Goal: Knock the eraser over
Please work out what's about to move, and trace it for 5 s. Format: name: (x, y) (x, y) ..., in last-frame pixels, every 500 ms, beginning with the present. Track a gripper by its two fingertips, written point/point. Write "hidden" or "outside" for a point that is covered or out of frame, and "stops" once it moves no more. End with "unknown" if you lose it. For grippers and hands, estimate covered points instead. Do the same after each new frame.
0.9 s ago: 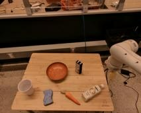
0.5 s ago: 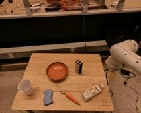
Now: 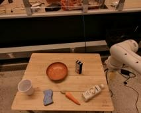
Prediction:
robot's right gripper: (109, 81)/(105, 65) (109, 81)/(105, 65) (109, 78)/(105, 63) (107, 75)/(103, 60) (105, 73)/(101, 58) (102, 72)/(98, 58) (100, 72)/(97, 57) (99, 71)/(95, 57) (97, 71)/(93, 57) (96, 71)/(92, 58) (94, 69)/(91, 60)

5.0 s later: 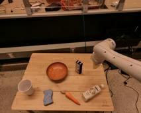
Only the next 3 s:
black and white eraser: (79, 67) (79, 67) (79, 67) (79, 67) (79, 67) (77, 70) (75, 79)
robot's right gripper: (94, 69)/(91, 60) (91, 66)/(91, 64) (87, 65)/(86, 64) (85, 66)/(84, 65) (83, 66)/(83, 65) (82, 66)/(81, 65) (81, 66)/(80, 65)

